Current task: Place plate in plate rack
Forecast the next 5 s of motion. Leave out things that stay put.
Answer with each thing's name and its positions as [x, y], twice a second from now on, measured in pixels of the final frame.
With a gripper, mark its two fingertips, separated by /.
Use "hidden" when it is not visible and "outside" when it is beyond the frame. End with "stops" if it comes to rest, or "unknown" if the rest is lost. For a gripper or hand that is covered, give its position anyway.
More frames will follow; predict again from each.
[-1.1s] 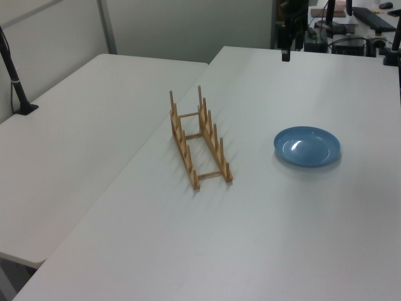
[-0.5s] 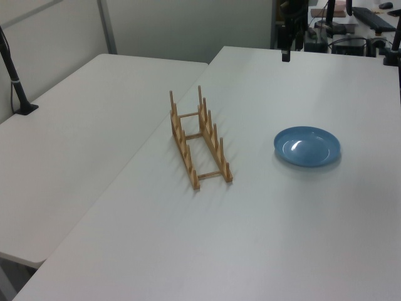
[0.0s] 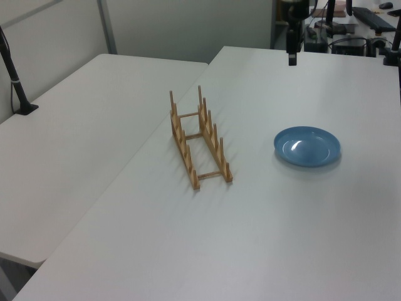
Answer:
blue plate: [307, 147] [307, 147] [307, 147] [307, 147] [305, 146] [291, 130] [262, 84] [209, 58] [186, 70] [181, 78] [182, 86]
gripper: [296, 53]/[292, 65] [303, 78]/[309, 88] [303, 108]/[309, 116] [299, 121]/[302, 127] [299, 127]/[301, 130] [291, 112]/[291, 113] [271, 65]/[270, 65] [232, 40]/[231, 40] [212, 51]/[211, 52] [208, 59]/[207, 60] [209, 67]/[208, 68]

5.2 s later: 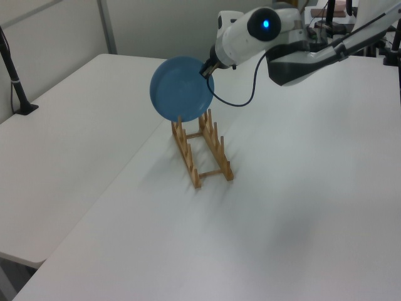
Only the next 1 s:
blue plate: [182, 89] [188, 102] [191, 104]
gripper: [206, 67]/[205, 68] [211, 59]/[200, 71] [216, 51]/[200, 65]

